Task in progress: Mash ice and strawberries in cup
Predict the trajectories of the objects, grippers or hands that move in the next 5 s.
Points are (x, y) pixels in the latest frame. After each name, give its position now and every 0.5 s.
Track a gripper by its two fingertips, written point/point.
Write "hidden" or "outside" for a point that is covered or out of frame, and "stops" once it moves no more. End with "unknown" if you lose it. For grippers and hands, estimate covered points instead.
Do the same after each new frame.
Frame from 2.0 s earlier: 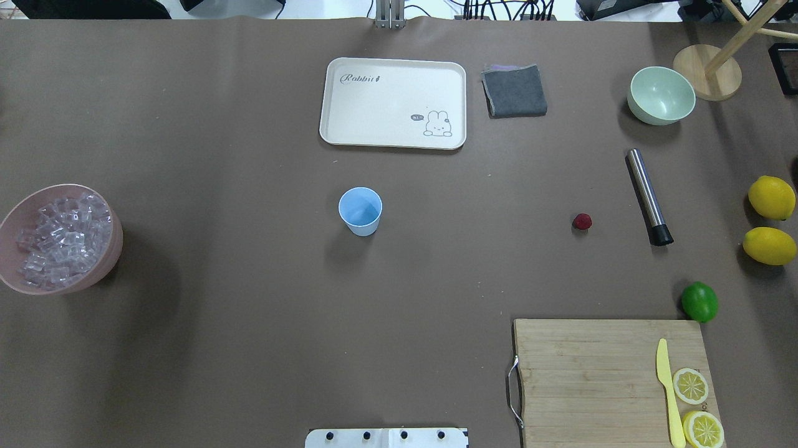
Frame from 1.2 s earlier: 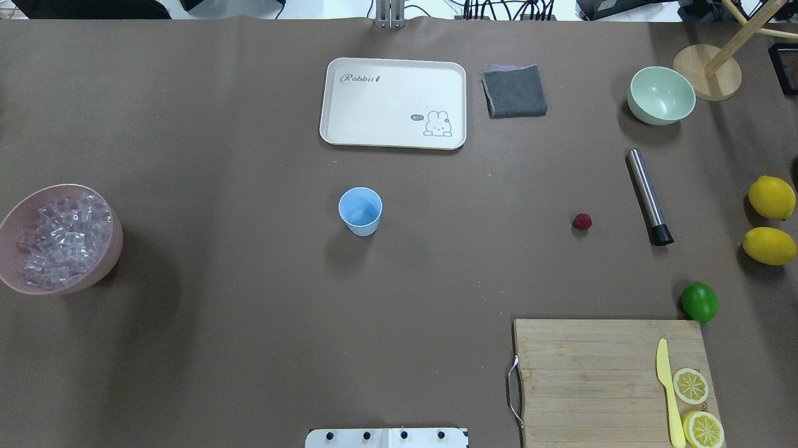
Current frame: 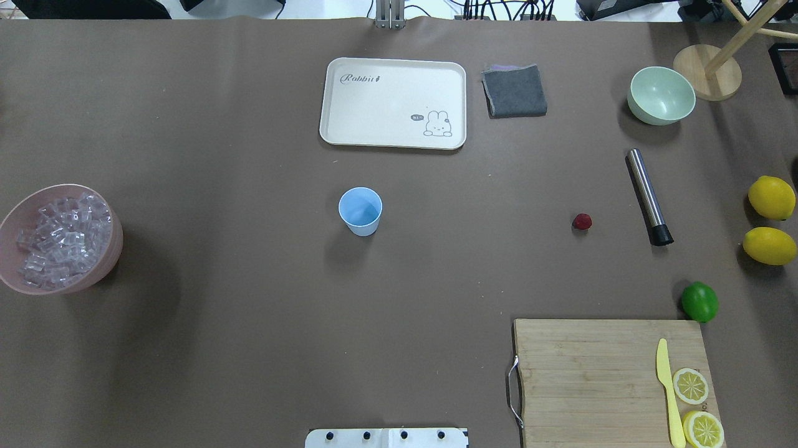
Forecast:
robot's left gripper: outside outside outside outside outside outside outside outside/(21, 179) (5, 223)/(59, 212) (24, 229)/(74, 221) (42, 235)/(84, 229)

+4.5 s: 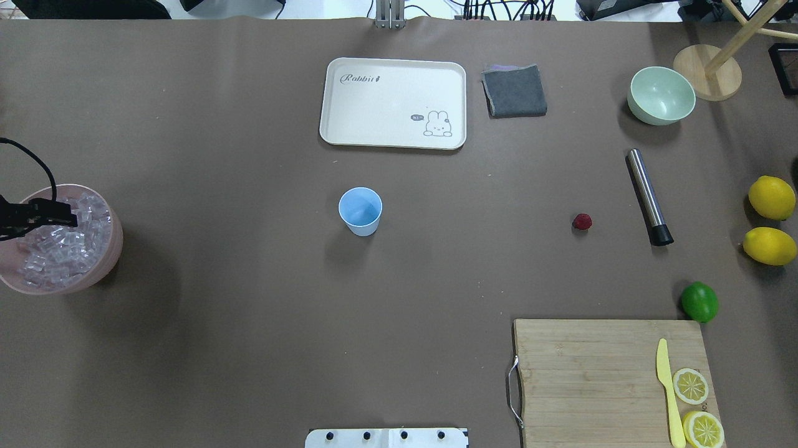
clear ice cube: (72, 238) (72, 238) (72, 238) (72, 238) (72, 238) (72, 238) (74, 239) (73, 237) (82, 217) (115, 170) (253, 165)
robot's left gripper: (25, 229)/(74, 221) (42, 235)/(84, 229) (51, 238)/(90, 234) (54, 239)/(91, 235) (60, 239)/(89, 236) (59, 240)/(89, 237) (62, 241)/(87, 239) (71, 239)/(82, 238) (58, 223)/(69, 221) (109, 169)/(120, 167) (260, 167)/(270, 163)

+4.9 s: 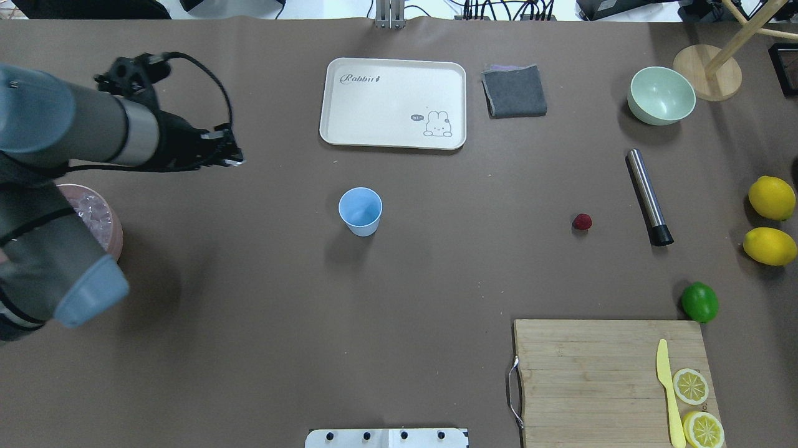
clear ice cube: (234, 161) (347, 189) (369, 202) (372, 203) hidden (362, 220) stops
robot's left gripper: (234, 161)/(244, 157) (337, 200)/(348, 197) (352, 209)/(363, 205) (351, 208)/(367, 203) (333, 210)/(379, 196) (270, 183)/(323, 174) (135, 154)/(191, 159) (49, 153)/(102, 161) (9, 184)/(60, 193) (19, 200)/(66, 216) (10, 220)/(53, 241)

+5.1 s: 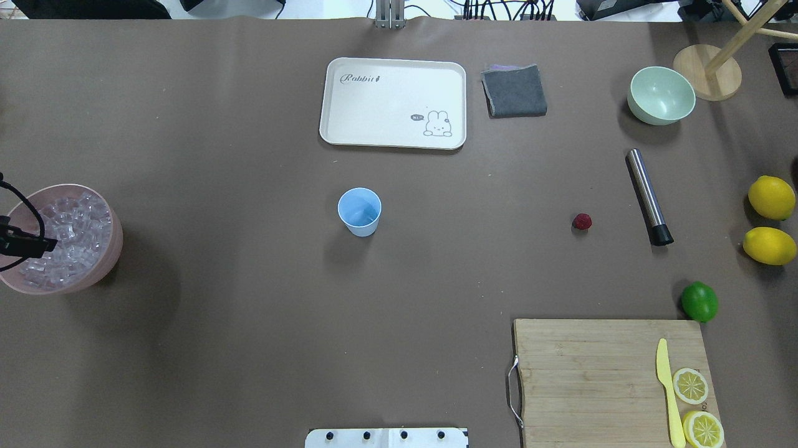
robot's left gripper: (10, 222)/(53, 244) (12, 237)/(50, 257) (13, 243)/(44, 260) (19, 244)/(46, 259) (22, 243)/(49, 258) (22, 245)/(49, 260) (23, 248)/(49, 263) (27, 253)/(50, 266) (29, 256)/(48, 267) (37, 259)/(44, 263) (39, 258)/(40, 258)

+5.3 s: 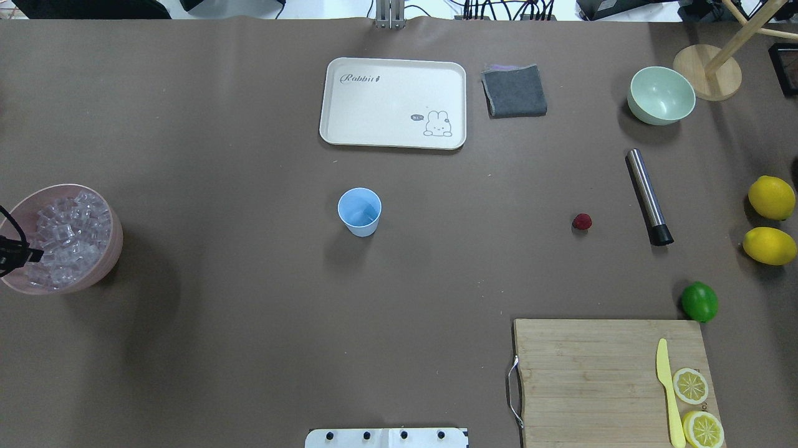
robot's left gripper: (31, 250)/(37, 252) (14, 225)/(51, 237) (27, 193)/(67, 202) (44, 170)/(86, 180) (43, 170)/(85, 181) (42, 174)/(85, 185) (47, 189)/(90, 201) (52, 203)/(94, 215) stops

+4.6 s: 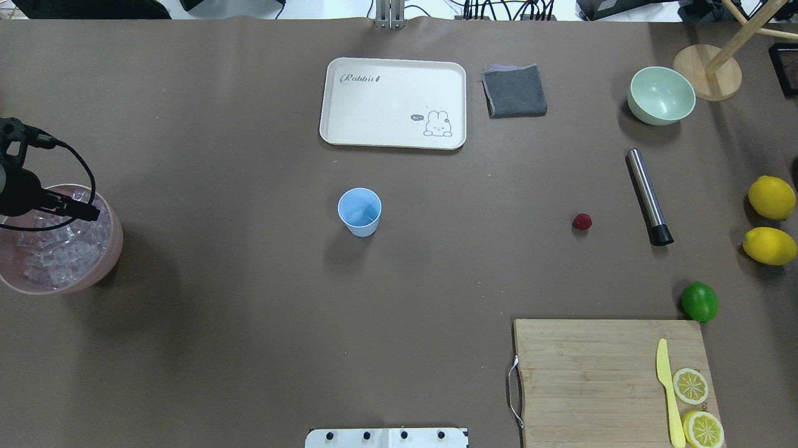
robot's left gripper: (55, 202)/(96, 215) (54, 202)/(98, 214) (56, 205)/(100, 218) (58, 206)/(100, 218) (71, 208)/(97, 216) (75, 210)/(96, 216) (70, 209)/(92, 216) (58, 204)/(101, 218) (64, 205)/(106, 218) (69, 207)/(110, 220) (85, 212)/(103, 218)

